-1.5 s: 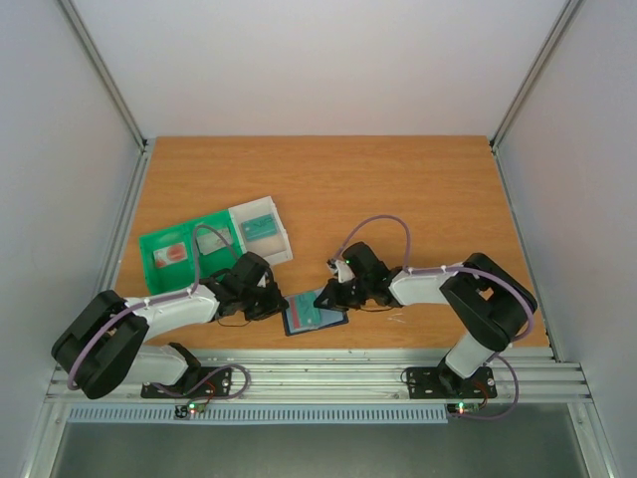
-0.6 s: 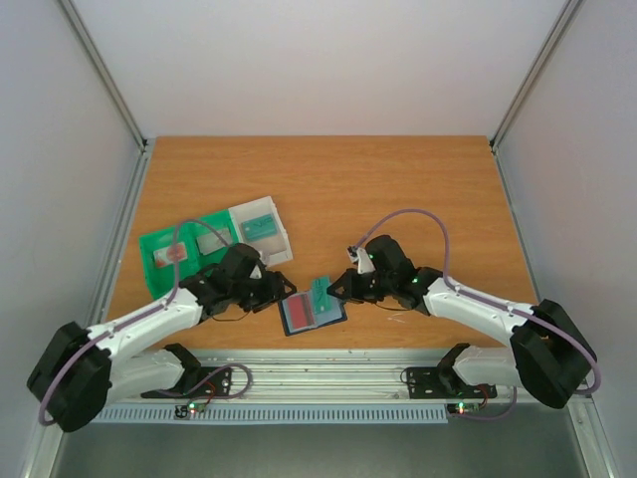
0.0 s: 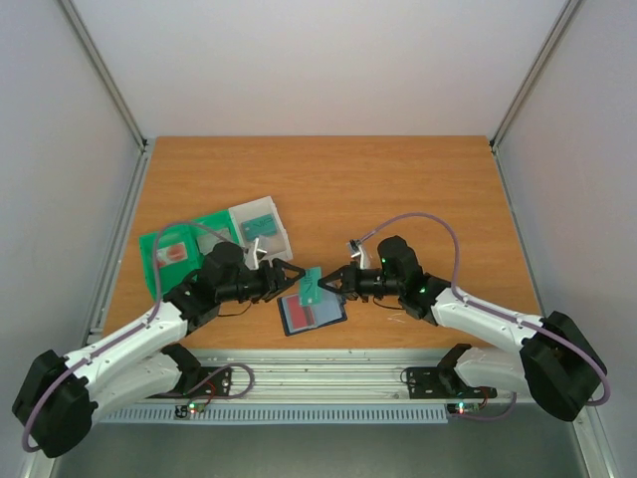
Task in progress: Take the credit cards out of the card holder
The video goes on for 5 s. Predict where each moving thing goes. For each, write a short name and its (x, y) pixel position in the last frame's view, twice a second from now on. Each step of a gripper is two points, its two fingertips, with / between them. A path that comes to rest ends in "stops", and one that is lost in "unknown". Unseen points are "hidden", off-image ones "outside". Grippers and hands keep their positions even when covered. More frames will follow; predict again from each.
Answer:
teal credit card: (311, 287) (313, 293) (315, 299) (315, 313) (315, 321) (316, 321) (312, 305) (313, 272) (315, 250) (315, 250) (293, 240)
robot's left gripper: (295, 280)/(305, 273) (307, 273)/(307, 273) (314, 282)/(314, 282) (313, 302)/(313, 302) (315, 306)/(315, 306) (315, 307)/(315, 307) (298, 275)/(308, 278) (285, 264)/(296, 261) (295, 255)/(299, 253) (298, 250)/(298, 250) (283, 247)/(283, 247)
robot's right gripper: (319, 282)/(319, 282) (319, 284)/(321, 284) (329, 283)/(334, 274) (326, 296)/(329, 287) (320, 300)/(320, 296) (317, 300)/(317, 300) (317, 285)/(317, 285) (314, 255)/(314, 255) (329, 239)/(329, 239) (328, 239)/(331, 238) (327, 257)/(345, 247)

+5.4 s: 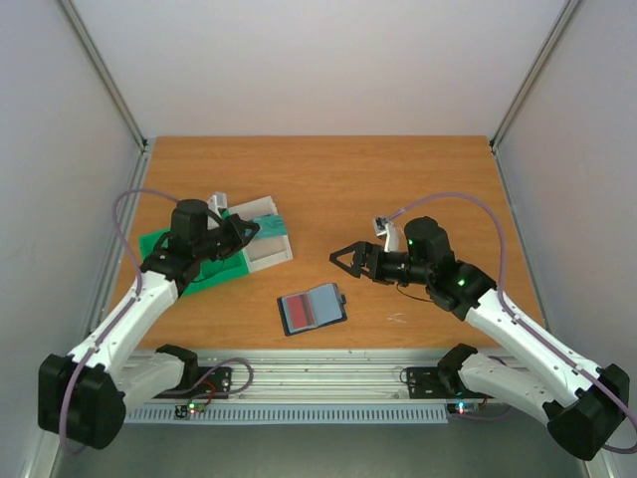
robot's left gripper: (259, 227)/(259, 227) (246, 219)/(246, 219) (249, 219)/(249, 219) (249, 217)/(249, 217) (249, 219)/(249, 219) (246, 218)/(251, 214) (236, 219)/(254, 209) (232, 233)/(253, 222) (252, 266)/(268, 257) (266, 285)/(279, 277) (271, 290)/(283, 282)
robot's right gripper: (330, 265)/(351, 254) (328, 269)/(349, 258) (327, 268)/(349, 257) (327, 268)/(349, 257) (327, 270)/(350, 259) (326, 272)/(348, 261) (323, 275)/(344, 266) (317, 277)/(331, 273) (310, 297)/(317, 295) (310, 302)/(314, 300) (304, 304)/(308, 301)

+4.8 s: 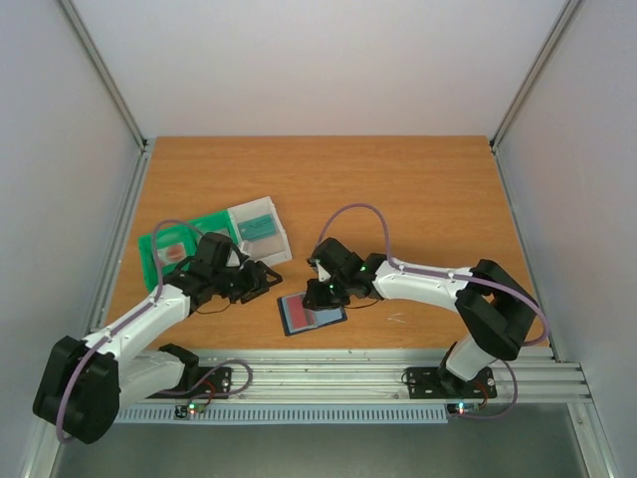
robot's left gripper: (270, 287)/(282, 279) (273, 294)/(284, 287) (275, 297)/(285, 289) (282, 293)/(292, 285) (283, 296)/(293, 287) (287, 296)/(293, 290) (292, 293)/(292, 293) (292, 292)/(292, 292) (291, 293)/(292, 292) (300, 291)/(303, 288) (309, 296)/(314, 293)
robot's right gripper: (303, 303)/(307, 301) (303, 306)/(307, 303) (308, 306)/(309, 305) (307, 305)/(308, 305) (306, 305)/(308, 305) (306, 305)/(307, 305) (306, 304)/(307, 303) (304, 303)/(310, 300) (320, 291)/(328, 287) (333, 303)/(339, 300) (337, 295)/(343, 292)

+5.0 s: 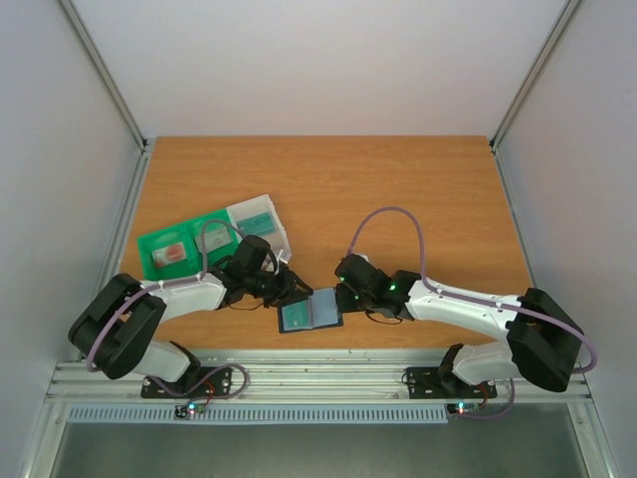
white card with red circles: hidden (318, 308) (318, 308) (317, 308) (316, 308) (317, 307) (313, 307) (300, 304) (303, 310) (306, 315) (306, 323)
robot's left gripper: (309, 296)/(313, 293) (308, 294)/(315, 289) (302, 296)/(310, 292) (301, 297)/(309, 293) (302, 301)/(309, 296) (309, 297)/(309, 297) (304, 296)/(304, 296) (292, 292)/(292, 292) (298, 290)/(298, 290) (304, 300)/(304, 300) (304, 305)/(304, 305)
robot's right gripper: (337, 296)/(343, 292) (338, 296)/(345, 293) (329, 300)/(333, 297) (324, 299)/(328, 297) (326, 302)/(328, 301) (326, 302)/(328, 301) (330, 304)/(332, 303) (334, 303)/(337, 301) (330, 297)/(335, 291) (319, 313)/(326, 291) (310, 313)/(313, 300)

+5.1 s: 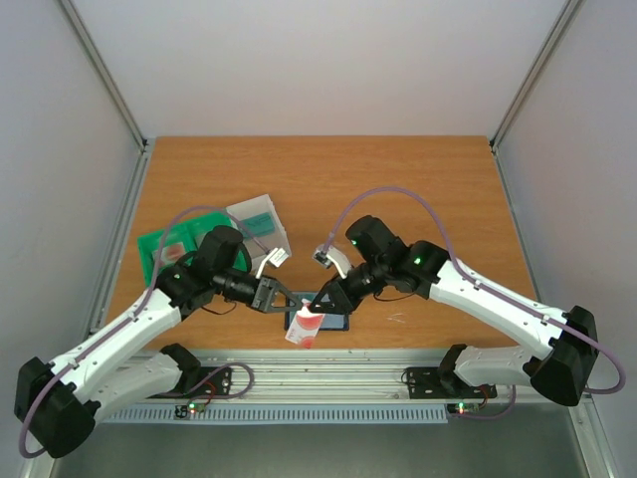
white card with red circles: (306, 326) (304, 321) (304, 292) (302, 261) (292, 255) (282, 249) (266, 245) (227, 230) (184, 223) (153, 229) (166, 245)
robot's left gripper: (303, 306)/(303, 306) (295, 303)/(302, 307) (278, 273)/(296, 278) (273, 265)/(286, 260) (279, 250)/(281, 243) (274, 246)/(274, 246) (263, 249)/(263, 249) (221, 230)/(221, 230) (178, 222)/(178, 222) (150, 230)/(150, 230) (162, 244)/(162, 244)
robot's right gripper: (311, 310)/(312, 304) (309, 311)/(309, 311) (313, 280)/(313, 280) (316, 242)/(316, 242) (311, 233)/(311, 233) (302, 239)/(304, 238) (301, 260)/(319, 248) (310, 272)/(327, 256) (323, 269)/(340, 252) (329, 273)/(343, 256) (329, 278)/(343, 264)

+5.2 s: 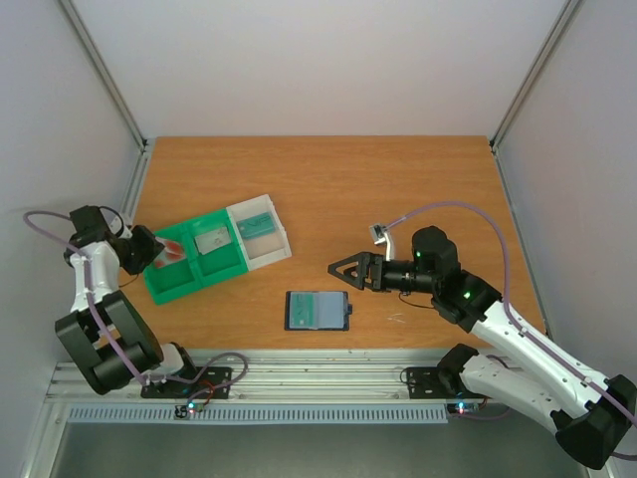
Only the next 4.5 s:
robot's left gripper: (163, 246)/(163, 246) (161, 245)/(161, 245) (166, 247)/(169, 244) (155, 249)/(165, 240) (138, 248)/(165, 222) (169, 251)/(190, 228) (229, 262)/(249, 249) (269, 284)/(282, 278) (280, 298)/(284, 296) (285, 300)/(288, 299)
robot's right gripper: (329, 278)/(343, 263) (332, 275)/(348, 260) (331, 271)/(348, 256) (332, 273)/(350, 257) (339, 277)/(362, 264) (341, 279)/(362, 271) (335, 283)/(345, 280) (322, 292)/(326, 291) (310, 297)/(314, 296) (310, 302)/(315, 300)

